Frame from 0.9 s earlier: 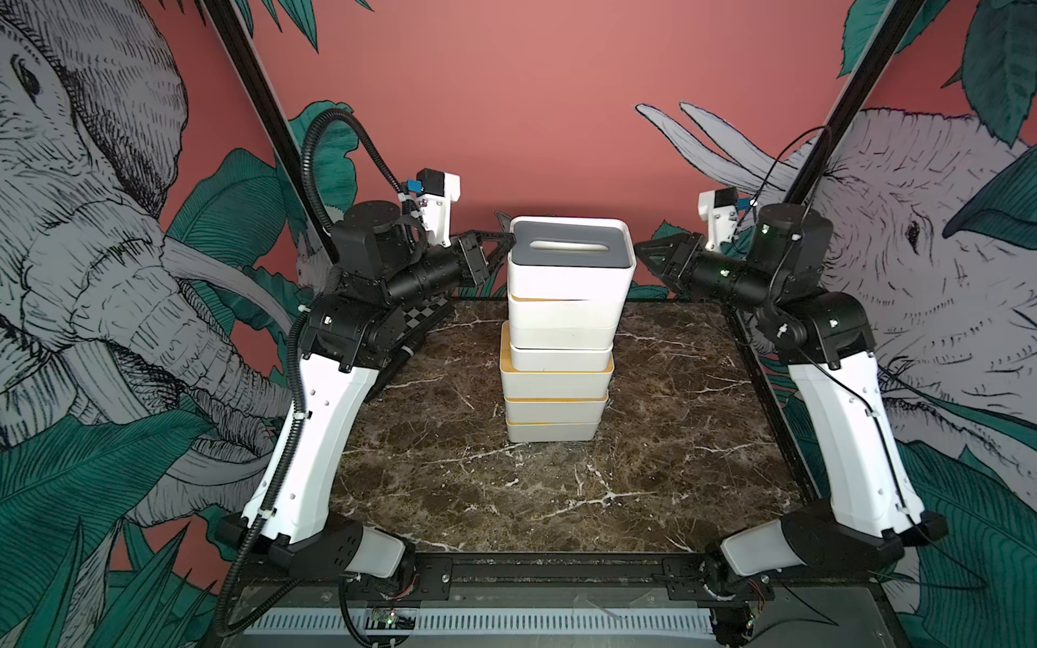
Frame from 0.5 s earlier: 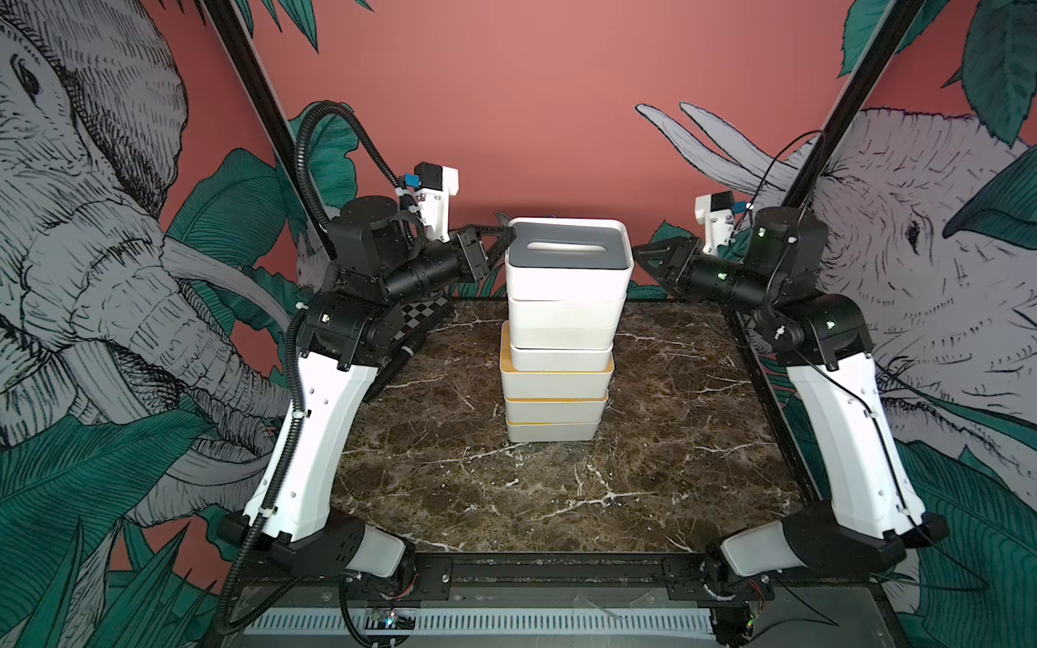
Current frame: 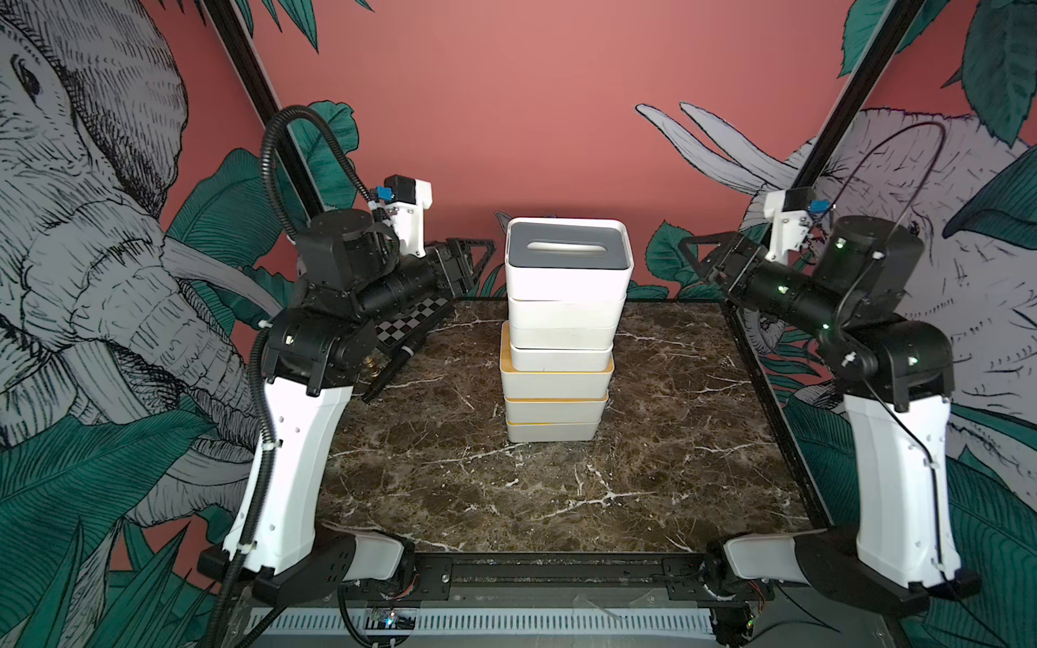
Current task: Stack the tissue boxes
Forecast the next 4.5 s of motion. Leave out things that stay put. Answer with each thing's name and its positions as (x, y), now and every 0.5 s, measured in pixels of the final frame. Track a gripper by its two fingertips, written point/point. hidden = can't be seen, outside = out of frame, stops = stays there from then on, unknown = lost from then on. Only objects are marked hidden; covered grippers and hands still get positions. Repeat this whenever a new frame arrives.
robot's left gripper: (469, 248)/(495, 246) (382, 343)/(436, 343) (385, 409)/(431, 402) (373, 396)/(414, 388) (387, 387)/(427, 384) stops
robot's right gripper: (680, 243)/(703, 261) (690, 336)/(732, 347) (684, 383)/(731, 391) (697, 402)/(741, 414) (680, 398)/(720, 405) (666, 382)/(706, 383) stops

